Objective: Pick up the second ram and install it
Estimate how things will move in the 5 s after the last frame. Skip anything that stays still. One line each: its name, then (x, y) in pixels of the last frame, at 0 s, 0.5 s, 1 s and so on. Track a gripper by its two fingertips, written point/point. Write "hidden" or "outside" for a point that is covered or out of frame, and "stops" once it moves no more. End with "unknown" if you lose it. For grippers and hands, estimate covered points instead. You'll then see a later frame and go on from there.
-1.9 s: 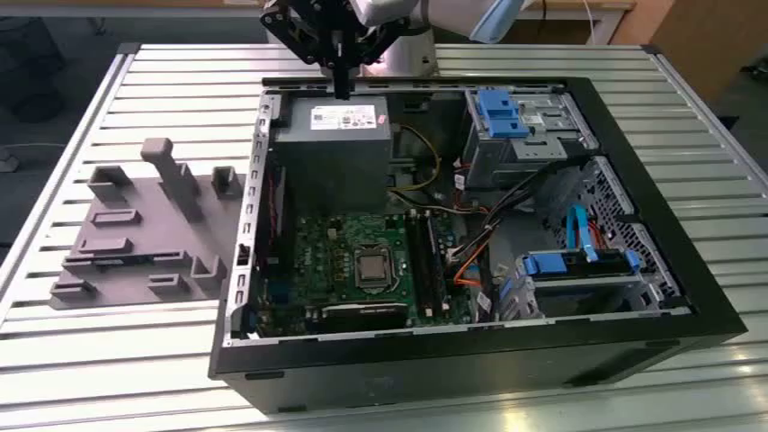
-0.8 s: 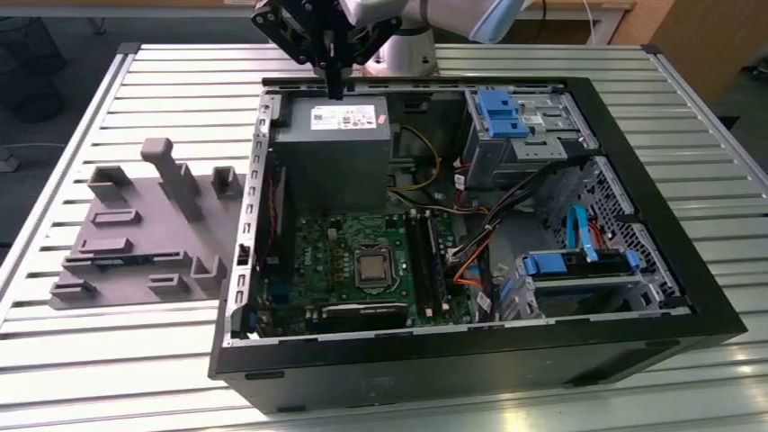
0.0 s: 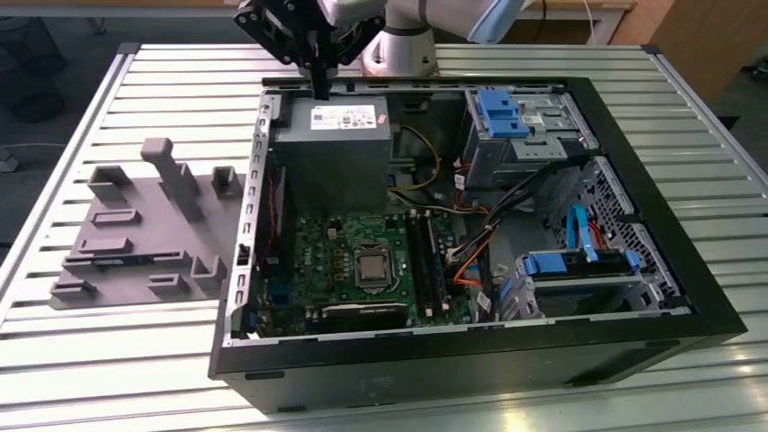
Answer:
gripper: (325, 103)/(324, 103) (317, 104)/(316, 104) (310, 104)/(309, 104) (301, 104)/(301, 104) (293, 105)/(292, 105) (285, 105)/(284, 105) (278, 106)/(277, 106) (271, 106)/(270, 106) (263, 106)/(262, 106) (255, 107)/(255, 107) (249, 110)/(248, 110)

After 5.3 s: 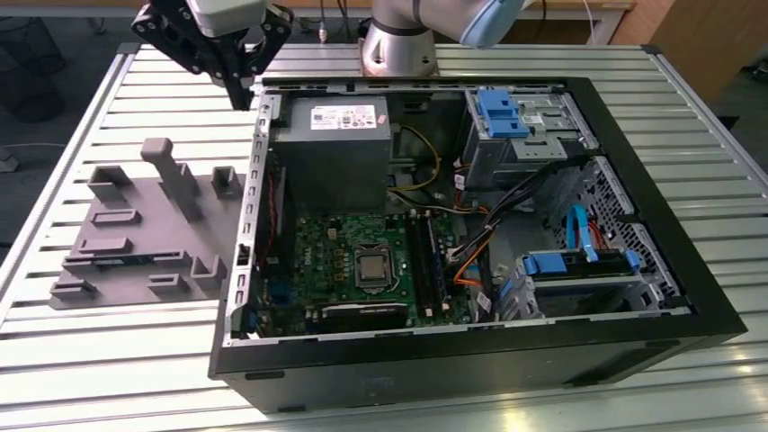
gripper: (245, 114)/(244, 114) (236, 119)/(235, 119) (223, 121)/(222, 121) (212, 122)/(211, 122) (200, 126)/(199, 126) (187, 131)/(186, 131) (172, 136)/(172, 136) (157, 140)/(156, 140) (141, 143)/(141, 143) (125, 145)/(125, 145) (109, 148)/(108, 148)

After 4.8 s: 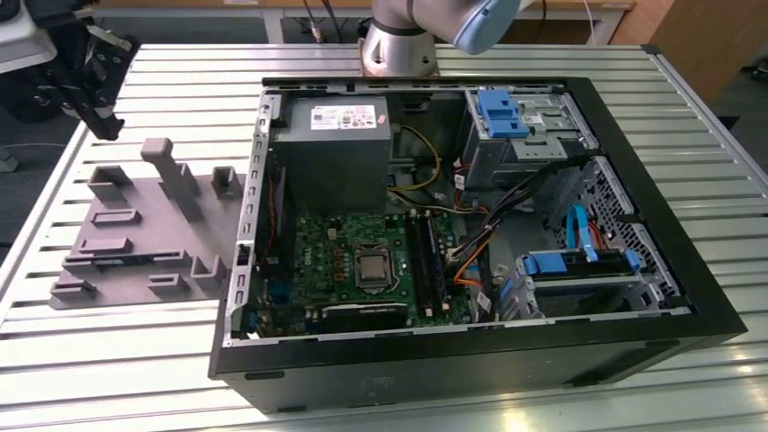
gripper: (115, 146)/(115, 146) (99, 150)/(98, 150) (82, 155)/(82, 155) (65, 159)/(65, 159) (46, 161)/(45, 161) stops

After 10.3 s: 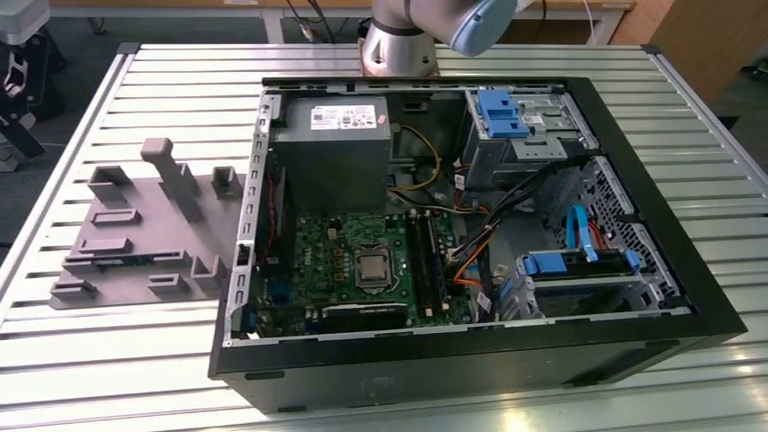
gripper: (37, 166)/(36, 166) (36, 166)/(36, 167) (36, 167)/(36, 167) (36, 167)/(36, 168) (36, 168)/(36, 168) (36, 169)/(36, 169) (36, 169)/(36, 170) (36, 169)/(36, 170) (37, 170)/(37, 171) (46, 170)/(37, 183) (55, 167)/(36, 195)

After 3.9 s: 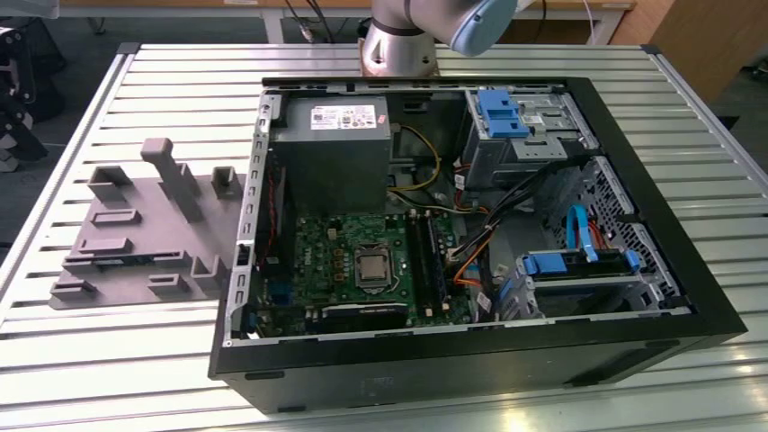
gripper: (37, 170)/(37, 170) (44, 171)/(38, 179) (53, 167)/(36, 193) (58, 171)/(39, 202) (61, 176)/(43, 207) (64, 182)/(47, 212) (63, 187)/(46, 217) (66, 192)/(50, 222) (69, 198)/(55, 228) (73, 203)/(61, 232) (78, 208)/(66, 237)

